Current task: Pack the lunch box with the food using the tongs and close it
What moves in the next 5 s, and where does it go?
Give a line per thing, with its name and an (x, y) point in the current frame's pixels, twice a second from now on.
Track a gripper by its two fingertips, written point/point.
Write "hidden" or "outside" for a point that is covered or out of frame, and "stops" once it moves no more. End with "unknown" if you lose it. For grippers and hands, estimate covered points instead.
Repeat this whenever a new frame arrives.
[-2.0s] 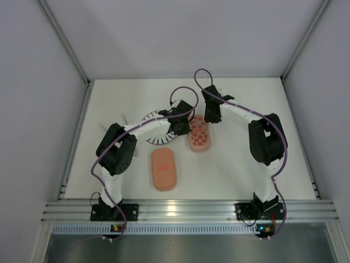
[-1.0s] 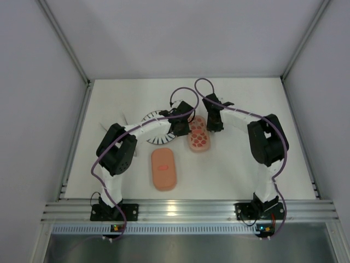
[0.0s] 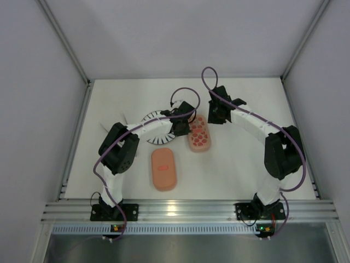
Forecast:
strawberry-patterned inner lid: (199, 132) (198, 131) (198, 131) (198, 131) (198, 131) (198, 132) (197, 132) (197, 131) (204, 125) (212, 118) (220, 110)
robot's left gripper: (185, 134)/(185, 134) (185, 132)/(185, 132) (185, 131)/(185, 131) (183, 130)/(183, 130) (183, 128)/(183, 128) (184, 130)/(184, 130) (184, 130)/(184, 130) (185, 130)/(185, 130) (185, 130)/(185, 130) (181, 130)/(181, 130) (177, 125)/(177, 125)
robot's right gripper: (210, 122)/(213, 122) (205, 127)/(208, 128) (205, 127)/(208, 127) (206, 120)/(211, 120) (204, 122)/(211, 123) (203, 127)/(210, 128) (201, 128)/(207, 130) (201, 126)/(206, 127) (199, 125)/(200, 125) (196, 119)/(197, 120) (220, 107)/(221, 107)

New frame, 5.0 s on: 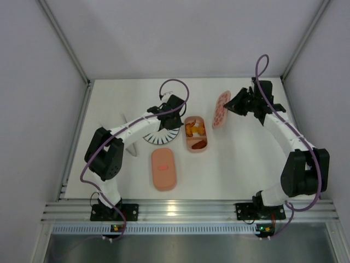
strawberry-patterned inner lid: (221, 110) (223, 120) (226, 131) stops
robot's left gripper: (177, 126)/(177, 126) (176, 126)/(176, 126) (176, 128)/(176, 128) (173, 121)/(175, 121) (169, 117)/(173, 116) (131, 128)/(140, 122) (122, 141)/(133, 131) (116, 146)/(127, 135) (117, 147)/(131, 136) (119, 149)/(133, 139) (123, 147)/(129, 143)
robot's right gripper: (224, 106)/(225, 107) (229, 122)/(230, 123) (233, 129)/(239, 133) (239, 119)/(248, 125) (238, 105)/(248, 110) (236, 104)/(246, 109) (234, 104)/(243, 109) (231, 105)/(241, 110) stops

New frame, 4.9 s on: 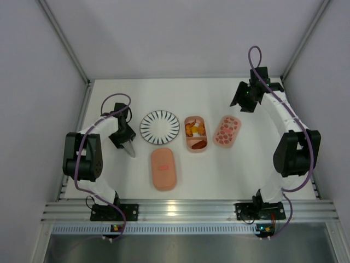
metal tongs: (122, 138) (120, 136) (122, 132) (137, 122) (155, 118) (178, 123) (184, 134) (186, 142) (185, 138) (185, 134) (185, 132)
robot's left gripper: (122, 148)/(131, 141) (124, 147)/(127, 145) (122, 140)/(125, 138) (127, 131)/(130, 129) (159, 124)/(163, 123) (176, 131)/(180, 131) (178, 140)/(183, 141) (179, 142)/(184, 143) (178, 137)/(182, 137) (177, 133)/(183, 134) (177, 130)/(184, 131)
robot's right gripper: (231, 106)/(240, 110) (230, 109)/(239, 113) (230, 110)/(239, 114) (230, 110)/(239, 114) (229, 109)/(239, 113) (231, 110)/(240, 114) (231, 113)/(241, 117) stops

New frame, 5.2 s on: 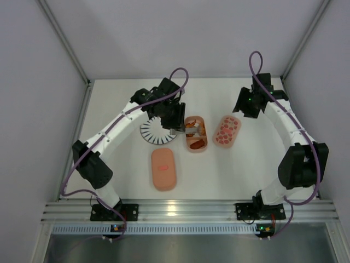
orange fried food piece: (201, 129) (201, 129) (201, 129) (201, 129) (202, 129) (201, 125) (200, 120) (199, 121) (200, 126) (200, 128) (202, 129)
robot's left gripper: (178, 130)/(184, 131) (179, 130)/(186, 130) (180, 130)/(188, 131) (181, 130)/(189, 131) (182, 130)/(188, 130) (183, 129)/(188, 129) (182, 125)/(187, 125) (180, 123)/(186, 123) (180, 128)/(186, 128) (181, 130)/(186, 130) (182, 130)/(188, 130)

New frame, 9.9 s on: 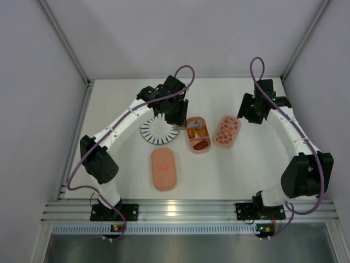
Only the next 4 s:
metal tongs: (188, 127) (188, 127) (191, 128) (189, 129) (188, 130) (188, 130) (187, 127) (180, 127) (164, 130)
orange fried food piece: (202, 131) (202, 131) (202, 131) (203, 131) (203, 131) (202, 131) (200, 129) (191, 125) (171, 123)
robot's left gripper: (180, 125)/(185, 126) (181, 125)/(186, 126) (181, 126)/(188, 127) (181, 128)/(187, 129) (181, 129)/(186, 130) (181, 129)/(186, 129) (179, 126)/(184, 126) (177, 121)/(182, 122) (154, 119)/(160, 119)

